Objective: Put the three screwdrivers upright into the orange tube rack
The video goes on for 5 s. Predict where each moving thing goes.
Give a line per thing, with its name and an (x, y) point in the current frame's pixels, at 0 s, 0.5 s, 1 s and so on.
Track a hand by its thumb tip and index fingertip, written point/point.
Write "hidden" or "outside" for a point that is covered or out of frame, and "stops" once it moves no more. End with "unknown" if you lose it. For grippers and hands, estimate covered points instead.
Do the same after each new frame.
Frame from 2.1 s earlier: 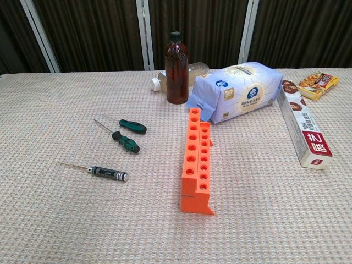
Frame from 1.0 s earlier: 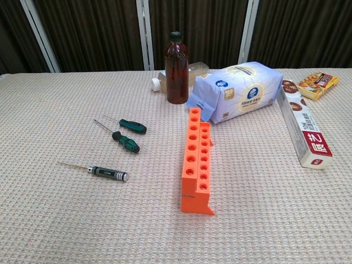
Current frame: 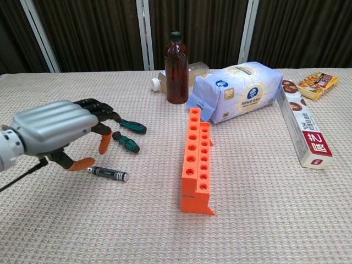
black and silver screwdriver: (99, 172) (99, 172) (99, 172) (99, 171) (102, 165) (120, 142) (148, 112) (175, 90) (184, 94) (188, 108) (188, 131)
five-fingered robot hand: (93, 161)/(102, 152) (113, 179)/(126, 165) (119, 184)/(132, 171) (121, 182)/(130, 172) (122, 173)/(130, 163) (130, 137)/(137, 127) (144, 82)/(150, 70) (172, 51)/(178, 38) (185, 53)/(191, 41) (190, 70)/(195, 58) (190, 98)/(195, 86)

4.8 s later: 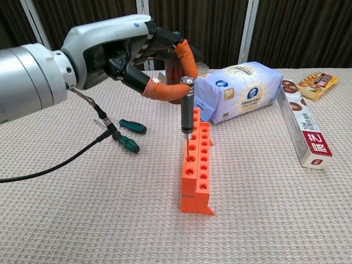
black and silver screwdriver: (188, 124) (190, 142) (190, 145) (189, 150) (188, 153) (189, 156) (187, 153) stops
five-fingered robot hand: (189, 89)/(194, 77) (193, 111)/(197, 99) (193, 114)/(198, 103) (192, 121)/(197, 110) (192, 125)/(196, 115) (192, 131)/(196, 121) (193, 126)/(210, 95) (178, 106)/(199, 74) (128, 102)/(138, 85) (101, 134)/(122, 116) (108, 148)/(130, 134)

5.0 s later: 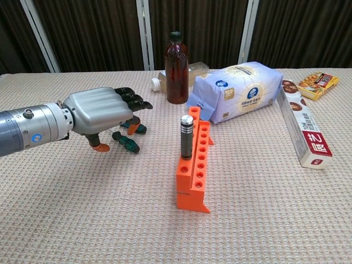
green screwdriver with contoured handle: (121, 139) (121, 139) (121, 139) (122, 136) (132, 108) (150, 58) (176, 53) (175, 66) (180, 76) (184, 71) (190, 71)
five-fingered robot hand: (108, 148)/(130, 134) (127, 152)/(143, 142) (129, 153)/(142, 144) (131, 149)/(140, 139) (136, 107)/(142, 94) (147, 36)/(152, 24) (173, 19)/(180, 7) (175, 41)/(181, 28) (181, 49)/(186, 38) (188, 42)/(191, 32) (191, 41)/(195, 31)

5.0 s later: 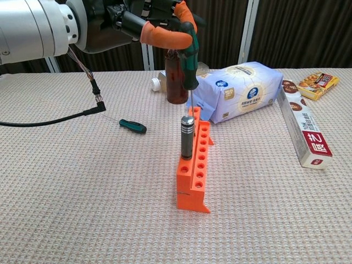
green screwdriver with contoured handle: (190, 71) (194, 73) (190, 70) (187, 68) (186, 77) (185, 96) (184, 113) (184, 121) (188, 125) stops
five-fingered robot hand: (191, 41)/(195, 31) (195, 43)/(199, 34) (191, 41)/(195, 31) (188, 39)/(192, 30) (187, 50)/(191, 40) (186, 72)/(189, 63) (184, 92)/(186, 82) (183, 102)/(185, 93) (184, 105)/(191, 92) (183, 98)/(195, 71) (157, 81)/(167, 63)

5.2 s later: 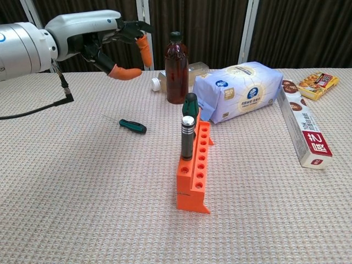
small green screwdriver with thin shaft: (129, 125) (129, 125) (128, 126) (128, 128) (128, 127) (128, 127) (127, 128) (125, 128) (125, 128) (125, 123) (136, 88)
five-fingered robot hand: (140, 72)/(149, 65) (110, 111)/(123, 96) (120, 133)/(130, 123) (131, 135)/(134, 128) (127, 128)/(143, 114) (131, 136)/(144, 122) (136, 131)/(143, 123) (133, 132)/(142, 121) (133, 134)/(141, 125) (135, 130)/(141, 121) (143, 84)/(147, 72)

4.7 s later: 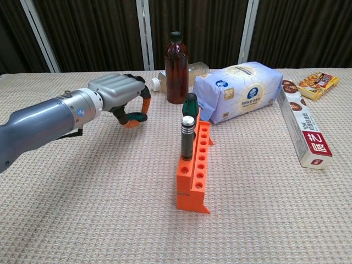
small green screwdriver with thin shaft: (128, 117) (142, 68) (164, 45) (186, 51) (193, 60) (192, 67) (192, 76) (191, 86) (188, 98) (188, 108) (190, 111)
five-fingered robot hand: (137, 123)/(144, 113) (147, 59)/(149, 45) (166, 27)/(164, 13) (186, 30)/(180, 19) (193, 39)/(185, 31) (193, 47)/(186, 38) (193, 58)/(188, 48) (191, 70)/(188, 58) (187, 83)/(185, 71) (183, 97)/(187, 83) (186, 103)/(193, 81)

